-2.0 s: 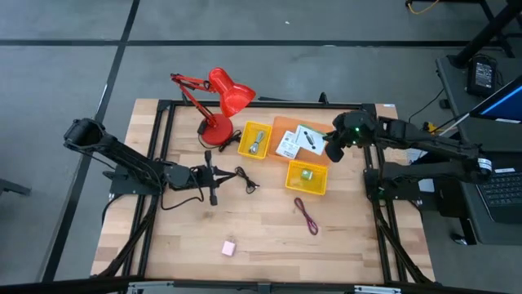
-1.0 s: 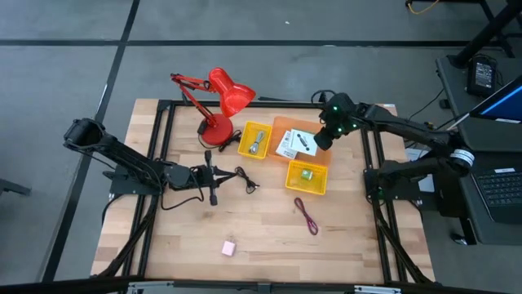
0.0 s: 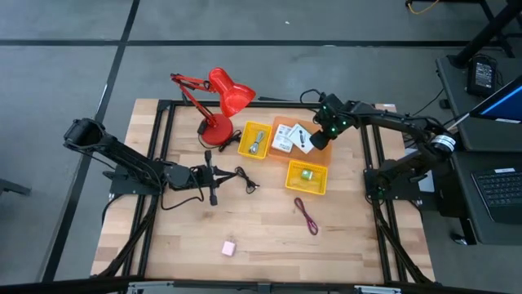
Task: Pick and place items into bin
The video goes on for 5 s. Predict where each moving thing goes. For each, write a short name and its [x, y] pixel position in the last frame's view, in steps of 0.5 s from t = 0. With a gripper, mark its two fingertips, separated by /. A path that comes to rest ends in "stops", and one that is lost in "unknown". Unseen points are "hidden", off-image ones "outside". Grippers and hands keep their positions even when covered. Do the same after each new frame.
robot's left gripper: [237, 174]/[237, 175] [237, 174]/[237, 175] [237, 174]/[237, 175] [237, 174]/[237, 175] [236, 175]/[236, 175] [236, 175]/[236, 176] [239, 178]/[239, 178] [248, 183]/[248, 183] [247, 180]/[247, 183] [243, 171]/[244, 181] [243, 170]/[244, 181]
robot's right gripper: [316, 142]/[317, 141] [316, 143]/[318, 142] [318, 139]/[321, 136] [318, 129]/[318, 129] [304, 140]/[304, 140] [300, 152]/[300, 152] stops

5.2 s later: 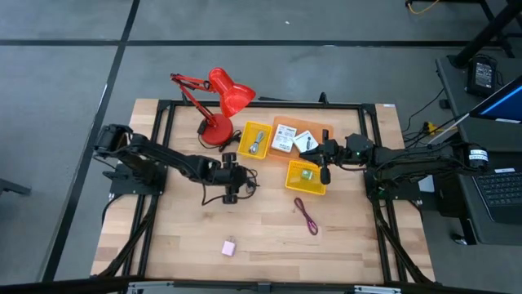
black coiled cable: [247, 180] [247, 180] [249, 180] [250, 180] [252, 180] [257, 180] [251, 174] [250, 153] [248, 139] [256, 133] [259, 131]
robot's left gripper: [243, 174]/[243, 184] [241, 171]/[241, 180] [241, 175]/[241, 180] [241, 179]/[241, 179] [242, 178]/[242, 178] [249, 178]/[249, 179] [246, 179]/[246, 179] [244, 158]/[245, 158] [239, 148]/[240, 148] [247, 141]/[247, 142] [250, 137]/[250, 137]

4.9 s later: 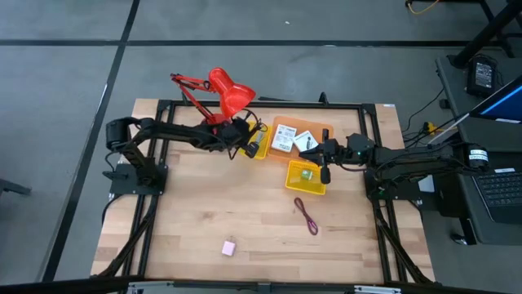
black coiled cable: [259, 131] [257, 135] [255, 139] stops
robot's left gripper: [250, 137]/[251, 137] [251, 140]/[252, 141] [251, 139]/[254, 141] [256, 158]/[257, 160] [239, 193]/[239, 193] [228, 213]/[228, 213] [225, 227]/[225, 227] [226, 250]/[226, 250] [228, 253]/[228, 253] [228, 248]/[234, 251] [225, 248]/[235, 254]

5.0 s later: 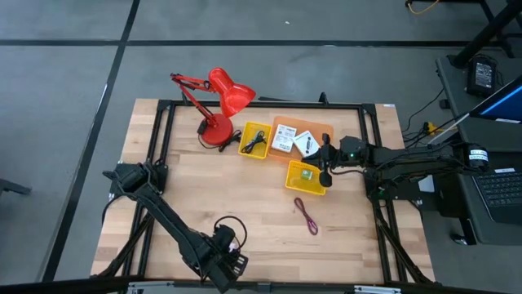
robot's left gripper: [225, 248]/[235, 254] [219, 248]/[231, 255] [223, 247]/[235, 253] [224, 246]/[236, 252] [222, 249]/[234, 254] [223, 247]/[235, 252] [222, 247]/[234, 253] [223, 249]/[231, 254] [225, 250]/[233, 257] [239, 236]/[246, 246] [250, 209]/[255, 220]

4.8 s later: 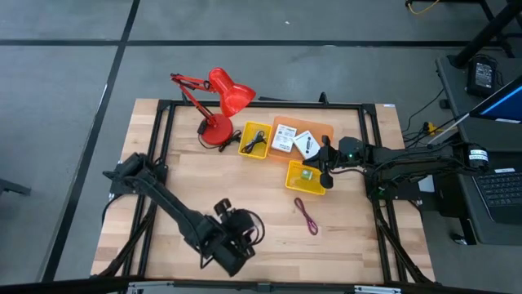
pink charger plug: hidden hidden [272, 211] [268, 200] [268, 185] [272, 173] [273, 171] [274, 169] [274, 167] stops
robot's left gripper: [247, 218]/[253, 228] [259, 210]/[263, 220] [272, 207]/[275, 218] [264, 196]/[266, 207] [269, 179]/[269, 190] [273, 166]/[272, 177] [276, 166]/[275, 177] [276, 164]/[275, 175] stops
robot's right gripper: [303, 163]/[303, 163] [303, 163]/[303, 163] [303, 163]/[303, 163] [303, 163]/[303, 163] [301, 170]/[300, 162] [302, 178]/[298, 161] [295, 175]/[292, 158] [273, 175]/[271, 157] [271, 177]/[268, 159] [270, 176]/[268, 158] [270, 171]/[269, 161]

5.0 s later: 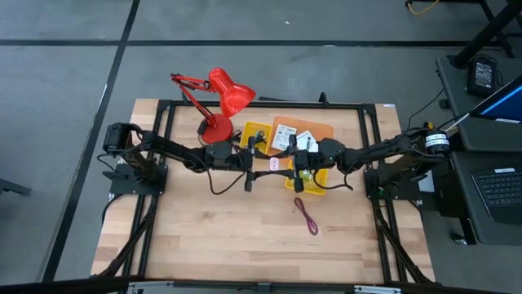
pink charger plug: [274, 164] [274, 165] [275, 165] [287, 165] [300, 165] hidden hidden hidden hidden hidden hidden
robot's left gripper: [276, 161]/[275, 172] [274, 159]/[273, 173] [260, 163]/[259, 173] [253, 175]/[252, 177] [250, 180]/[250, 180] [249, 185]/[249, 185] stops
robot's right gripper: [270, 171]/[269, 161] [270, 172]/[269, 162] [271, 171]/[270, 161] [281, 172]/[281, 162] [295, 171]/[297, 162] [303, 174]/[306, 166] [302, 180]/[305, 172] [300, 185]/[304, 176] [300, 186]/[304, 175] [301, 183]/[304, 173] [306, 205]/[310, 196]

